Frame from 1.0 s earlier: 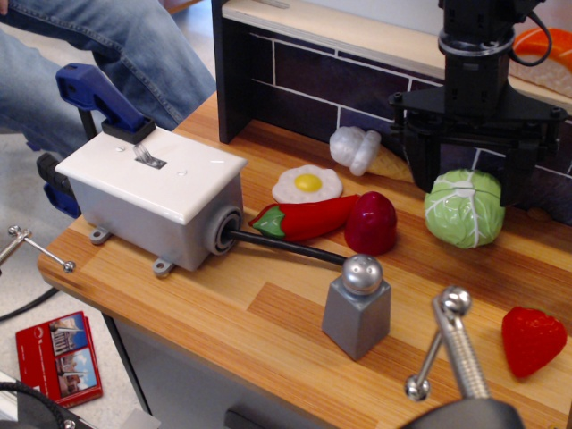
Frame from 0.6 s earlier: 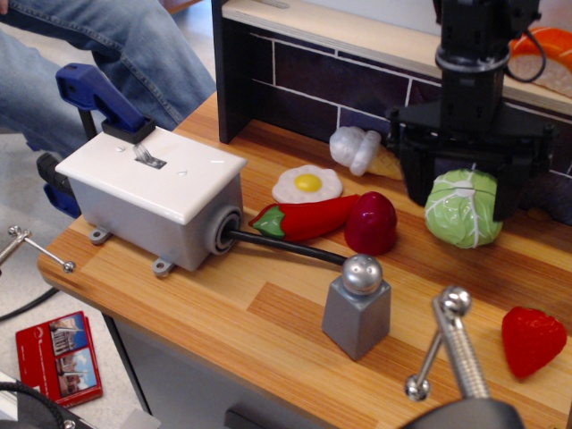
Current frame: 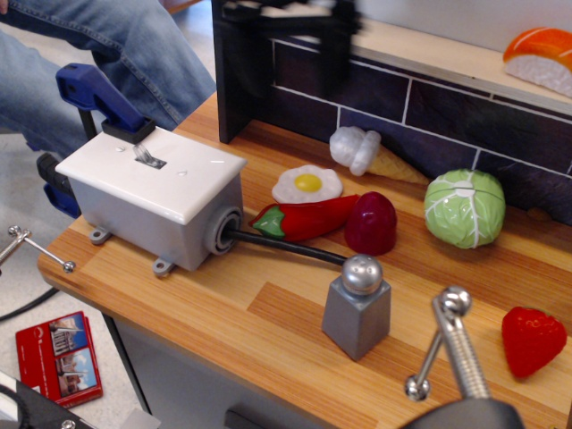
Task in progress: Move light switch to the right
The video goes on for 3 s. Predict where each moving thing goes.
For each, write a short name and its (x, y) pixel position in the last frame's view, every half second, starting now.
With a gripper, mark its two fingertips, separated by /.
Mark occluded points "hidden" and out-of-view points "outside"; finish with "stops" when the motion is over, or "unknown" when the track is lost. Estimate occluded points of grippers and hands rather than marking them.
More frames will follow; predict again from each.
small metallic light switch toggle: (143, 154) (143, 154) (143, 154) (143, 154) (143, 154) (147, 155) (157, 159)
black robot gripper: (256, 97)/(331, 97) (150, 103)/(209, 111) (113, 127)/(166, 139) (110, 150)/(162, 163) (124, 162)/(178, 173) (133, 163)/(191, 172) (148, 160)/(208, 166)

